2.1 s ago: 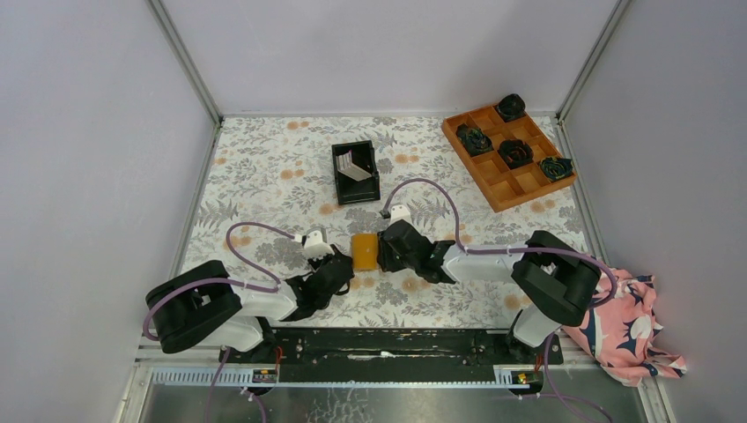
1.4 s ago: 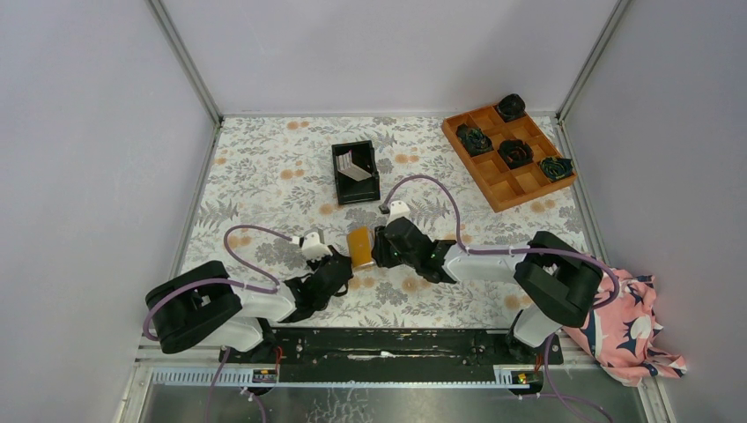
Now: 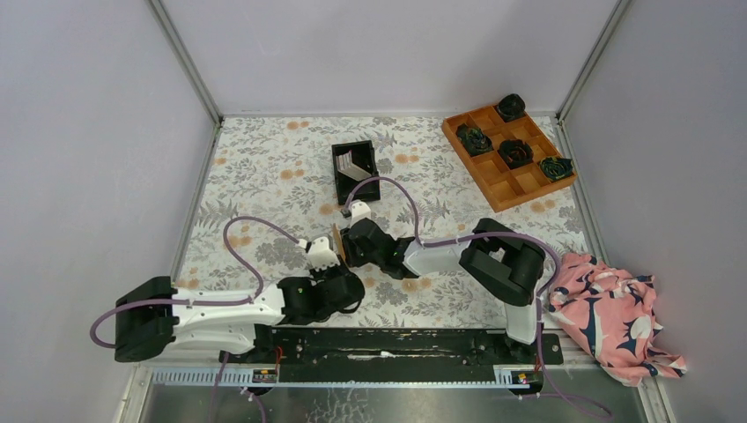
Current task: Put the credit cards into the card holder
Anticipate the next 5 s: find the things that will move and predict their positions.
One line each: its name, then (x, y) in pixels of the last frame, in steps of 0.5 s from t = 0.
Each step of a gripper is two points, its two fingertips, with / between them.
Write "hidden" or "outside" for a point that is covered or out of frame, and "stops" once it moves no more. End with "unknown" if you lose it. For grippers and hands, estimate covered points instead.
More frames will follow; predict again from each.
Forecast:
robot's left gripper: (351, 279)/(355, 278) (328, 259)/(334, 256) (311, 235)/(317, 231) (317, 199)/(323, 195) (353, 205)/(354, 204) (356, 221)/(357, 220) (342, 243)/(343, 243) (340, 257)/(340, 257) (348, 253)/(348, 253) (352, 249)/(352, 249) (353, 249)/(353, 249)
robot's right gripper: (344, 253)/(350, 250) (344, 249)/(350, 247) (345, 249)/(350, 247) (345, 249)/(350, 247) (345, 249)/(349, 247) (346, 249)/(350, 247) (346, 249)/(350, 247) (350, 249)/(353, 247) (358, 246)/(364, 244) (366, 246)/(375, 244) (372, 247)/(383, 245)

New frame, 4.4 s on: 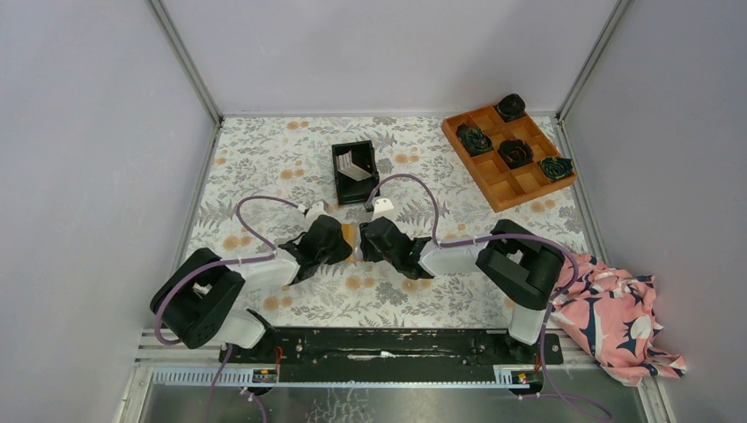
orange card holder: (350, 244) (355, 243) (359, 241) (360, 240) (360, 240) (363, 238) stops
robot's right gripper: (364, 247)/(374, 244) (372, 247)/(383, 245) (372, 247)/(383, 245) (375, 248)/(385, 246) (374, 249)/(385, 246) (375, 245)/(385, 244) (375, 242)/(385, 241) stops

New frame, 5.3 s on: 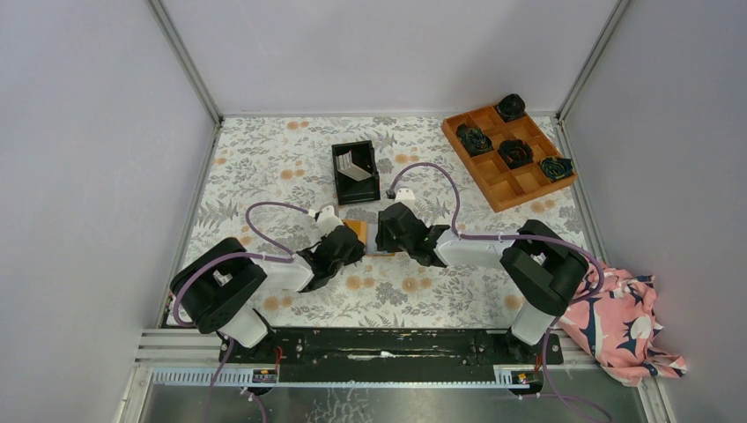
orange card holder: (368, 238) (371, 238) (372, 238) (372, 239) (370, 242) (357, 257) (350, 260) (351, 259) (351, 259) (353, 257) (356, 254)
robot's left gripper: (364, 248)/(364, 248) (367, 248)/(367, 248) (368, 248)/(368, 248) (368, 248)/(368, 248) (369, 251)/(369, 251) (350, 266)/(350, 266) (344, 269)/(344, 269) (346, 268)/(346, 268) stops
robot's right gripper: (377, 238)/(387, 237) (379, 239)/(390, 238) (383, 240)/(393, 240) (380, 239)/(389, 240) (375, 238)/(384, 239) (371, 236)/(380, 237) (369, 240)/(378, 241) (367, 247)/(367, 247) (371, 255)/(371, 255) (364, 254)/(364, 254) (357, 256)/(357, 256)

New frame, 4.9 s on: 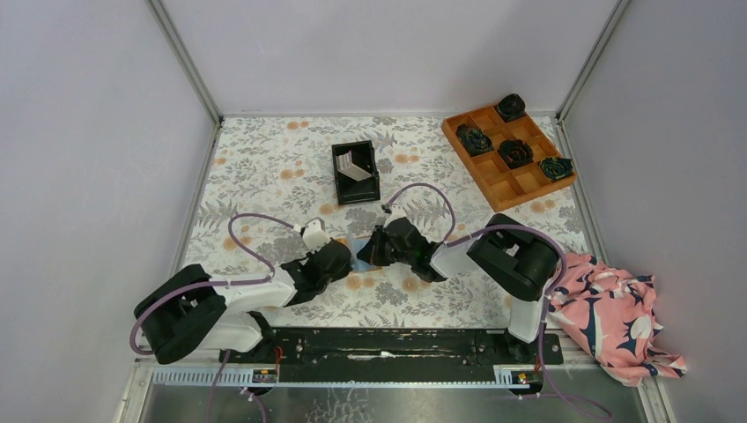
orange card holder: (356, 254) (358, 254) (358, 254) (357, 254) (357, 252) (355, 251) (354, 252) (352, 253) (350, 256) (347, 262) (344, 266)
robot's left gripper: (348, 264)/(348, 264) (348, 263)/(348, 263) (348, 263)/(348, 263) (348, 263)/(348, 263) (349, 263)/(349, 263) (350, 263)/(350, 263) (350, 263)/(350, 263) (347, 275)/(347, 275) (339, 272)/(339, 272) (333, 252)/(334, 252) (337, 246)/(339, 245)
robot's right gripper: (358, 255)/(358, 255) (362, 263)/(362, 263) (361, 268)/(361, 268) (361, 272)/(361, 272) (365, 262)/(365, 262) (360, 253)/(360, 253) (352, 252)/(352, 252) (350, 255)/(350, 255) (347, 257)/(347, 257) stops

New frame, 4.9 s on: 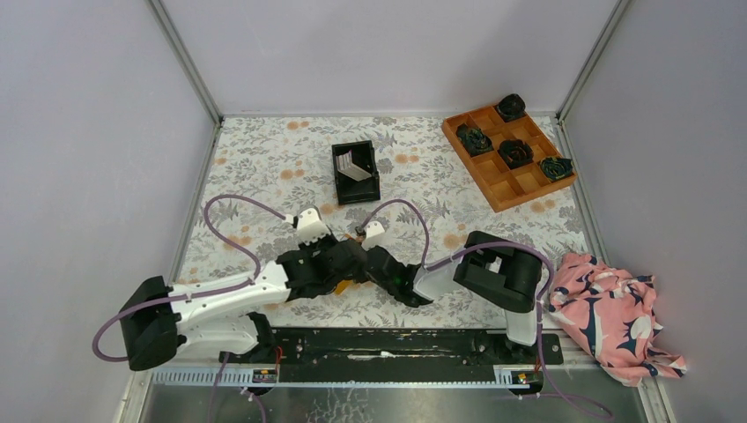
orange card holder: (344, 266) (344, 264) (343, 259) (350, 250) (359, 240) (363, 236) (363, 236) (363, 236) (369, 239) stops
robot's left gripper: (336, 246)/(338, 245) (330, 268)/(330, 268) (331, 279)/(331, 279) (340, 270)/(340, 270) (332, 253)/(332, 253) (334, 257)/(334, 257) (344, 253)/(344, 253) (340, 240)/(340, 240) (330, 247)/(330, 247) (310, 237)/(333, 223) (305, 220)/(325, 206)
robot's right gripper: (348, 262)/(348, 262) (349, 262)/(349, 262) (348, 262)/(348, 262) (353, 252)/(353, 252) (367, 232)/(367, 232) (369, 230)/(369, 230) (373, 230)/(373, 230) (375, 236)/(375, 236) (374, 240)/(383, 238) (358, 186)/(380, 181) (347, 160)/(364, 155)

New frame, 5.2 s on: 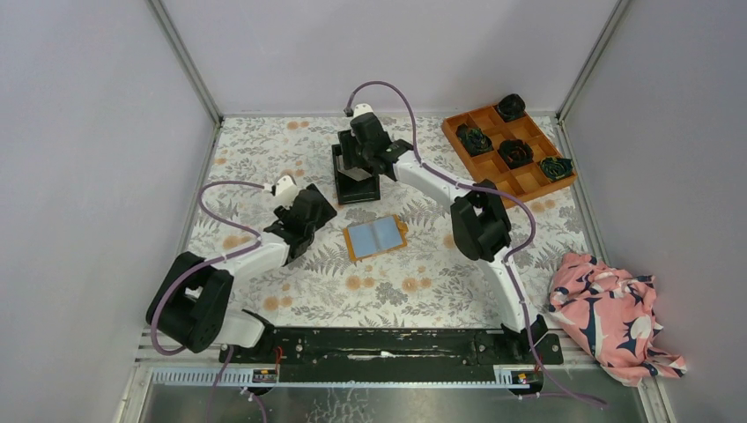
robot's left gripper: (309, 218)/(328, 204) (315, 209)/(333, 195) (318, 207)/(336, 194) (325, 200)/(340, 189) (327, 200)/(342, 190) (328, 200)/(342, 190) (330, 199)/(343, 190) (330, 198)/(343, 189) (330, 198)/(343, 190) (330, 198)/(343, 190) (329, 190)/(343, 181)
robot's right gripper: (346, 159)/(362, 155) (347, 161)/(363, 157) (347, 163)/(357, 160) (346, 163)/(355, 161) (341, 156)/(350, 154) (342, 158)/(354, 155) (345, 162)/(352, 160) (344, 163)/(351, 161) (344, 163)/(348, 162) (348, 160)/(351, 159) (366, 162)/(366, 162)

